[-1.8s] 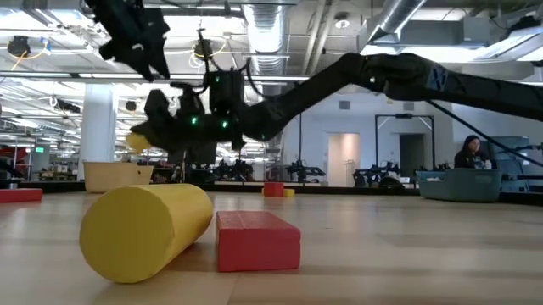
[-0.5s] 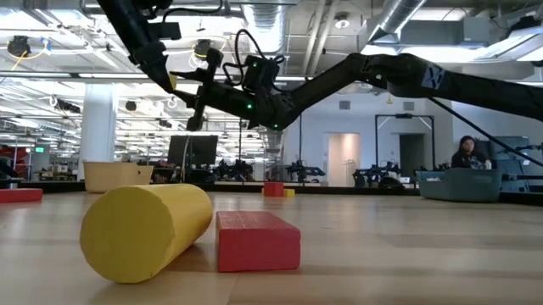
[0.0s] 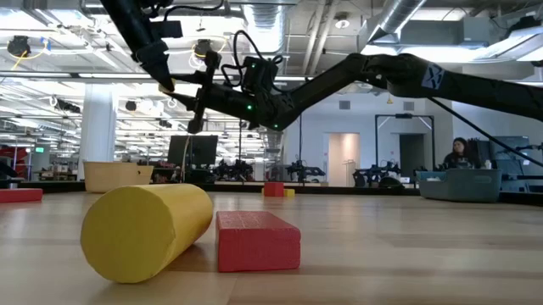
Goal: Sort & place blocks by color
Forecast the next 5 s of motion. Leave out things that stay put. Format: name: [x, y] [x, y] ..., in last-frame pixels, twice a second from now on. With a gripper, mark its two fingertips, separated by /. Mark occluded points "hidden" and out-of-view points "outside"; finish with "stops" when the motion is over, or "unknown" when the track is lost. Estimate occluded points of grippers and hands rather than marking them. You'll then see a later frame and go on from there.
small yellow block: [167, 85] [160, 85] [150, 59] [148, 62] [141, 106] hidden hidden hidden hidden hidden hidden
robot's left gripper: [170, 89]/[171, 90] [162, 88]/[165, 90] [153, 57]/[158, 56] [148, 64]/[153, 63] [151, 110]/[156, 108] [131, 156]/[139, 155] [123, 166]/[136, 166] [146, 137]/[157, 132] [178, 101]/[188, 90] [178, 89]/[189, 74] [169, 84]/[181, 66]
robot's right gripper: [173, 74]/[170, 84] [177, 70]/[172, 89] [172, 72]/[172, 78] [180, 54]/[181, 55] [228, 74]/[228, 74] [272, 78]/[272, 79] [327, 68]/[327, 68] [343, 89]/[343, 89] [302, 123]/[302, 124] [294, 164]/[299, 165] [300, 181]/[296, 180]

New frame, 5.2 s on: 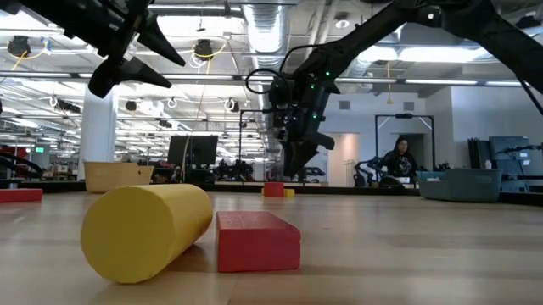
robot's left gripper: [172, 84]/[184, 66] [189, 89]/[203, 73] [189, 89]/[205, 74] [182, 97]/[197, 84] [181, 107]/[196, 95] [187, 101]/[202, 91] [201, 104]/[216, 92] [201, 105]/[215, 93] [191, 116]/[203, 108] stops
robot's right gripper: [291, 178]/[286, 176] [291, 188]/[290, 188] [291, 190]/[291, 189] [288, 185]/[288, 185] [286, 179]/[286, 179] [291, 137]/[291, 137] [291, 175]/[291, 175] [286, 186]/[286, 186] [305, 191]/[305, 191] [293, 181]/[293, 181] [287, 182]/[287, 182]

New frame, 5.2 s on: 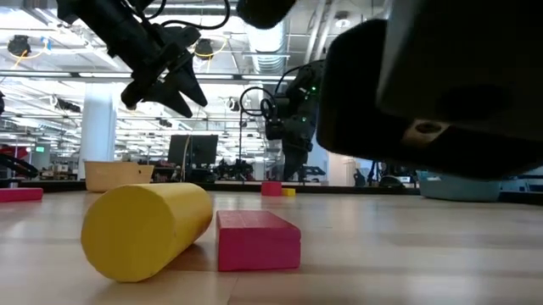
robot's left gripper: [192, 115]/[205, 106] [194, 114]/[207, 105] [205, 107]/[218, 99] [216, 109]/[227, 99] [237, 101]/[248, 88] [279, 100]/[290, 88] [286, 97]/[298, 85] [284, 93]/[296, 83] [266, 123]/[276, 117] [259, 125]/[264, 120] [262, 145]/[264, 141]
robot's right gripper: [284, 180]/[284, 180] [276, 145]/[276, 145] [313, 146]/[313, 146] [321, 142]/[321, 142] [339, 104]/[339, 104] [359, 69]/[359, 69] [365, 33]/[365, 33] [368, 24]/[368, 24] [361, 36]/[361, 37] [346, 38]/[346, 39] [342, 53]/[342, 53]

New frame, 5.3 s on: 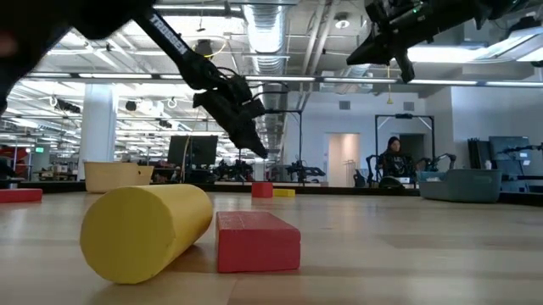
yellow cylinder: [146, 232] [146, 232] [146, 232] [178, 231] [211, 230] [224, 230] stops
red rectangular block: [258, 241] [258, 241] [258, 241] [271, 241] [285, 240] [290, 240] stops
long flat yellow block: [279, 192] [279, 192] [279, 192] [279, 192] [279, 192] [281, 192] [283, 185] [276, 166] [253, 147] [197, 141] [151, 145]
robot's left gripper: [266, 157]/[266, 154] [270, 165]/[268, 163] [266, 175]/[260, 174] [273, 184]/[265, 187] [272, 192]/[264, 194] [271, 193]/[268, 193] [271, 192]/[269, 192] [274, 154]/[274, 154] [250, 145]/[250, 144] [192, 121]/[195, 121] [130, 144]/[137, 144]
robot's right gripper: [346, 61]/[346, 62] [347, 63]/[348, 64] [346, 65]/[346, 66] [344, 62]/[344, 63] [345, 64]/[345, 64] [346, 66]/[346, 67] [347, 66]/[347, 67] [359, 85]/[359, 85] [367, 102]/[368, 102] [369, 120]/[369, 120] [358, 121]/[358, 122]

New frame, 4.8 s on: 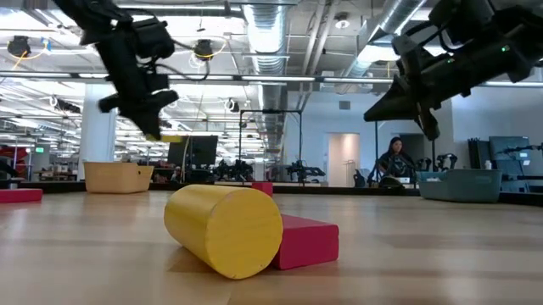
yellow cylinder: [224, 230] [224, 230] [224, 230] [224, 230] [224, 230] [219, 230] [238, 230] [256, 171] [216, 93] [220, 106] [277, 95]
red rectangular block: [290, 240] [290, 240] [290, 240] [290, 240] [290, 240] [291, 239] [305, 231] [325, 220] stops
long flat yellow block: [164, 138] [132, 155] [114, 164] hidden hidden hidden hidden hidden hidden hidden hidden
robot's left gripper: [152, 138]/[156, 138] [121, 150]/[128, 152] [111, 165]/[127, 167] [175, 119]/[185, 110] [170, 92]/[169, 82] [108, 97]/[94, 81] [85, 127]/[55, 105] [81, 140]/[52, 121] [153, 77]/[139, 61] [162, 85]/[159, 80] [230, 84]/[234, 72]
robot's right gripper: [363, 116]/[363, 117] [340, 110]/[340, 110] [325, 113]/[329, 119] [337, 130]/[342, 139] [302, 120]/[313, 130] [207, 120]/[242, 139] [182, 212]/[264, 230] [222, 186]/[259, 195] [193, 67]/[215, 81] [183, 99]/[200, 118] [266, 85]/[273, 105]

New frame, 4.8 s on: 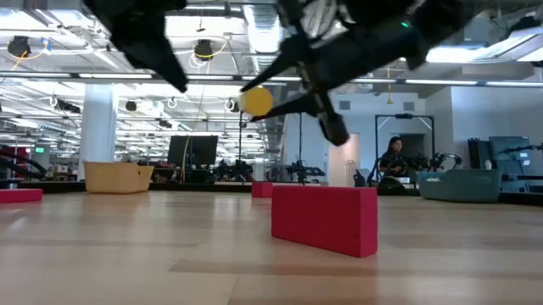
yellow cylinder: [255, 102] [310, 85] [333, 81] [334, 85] [332, 87] [334, 107] [309, 92] [291, 78] [288, 63] [288, 54] [290, 46]
robot's left gripper: [185, 90]/[186, 85] [284, 76]/[292, 58] [309, 87]/[328, 70] [309, 84]/[328, 71] [305, 83]/[321, 69] [277, 108]/[283, 101] [272, 96]/[273, 88] [284, 76]/[286, 68] [291, 61]/[295, 46] [295, 57]/[301, 41] [289, 52]/[293, 33]
robot's right gripper: [236, 90]/[245, 111] [295, 65]/[298, 84] [323, 77]/[324, 95] [322, 76]/[323, 94] [323, 73]/[323, 90] [326, 98]/[329, 113] [308, 101]/[310, 116] [285, 71]/[285, 87] [284, 51]/[282, 67] [283, 47]/[280, 64] [290, 35]/[285, 50]

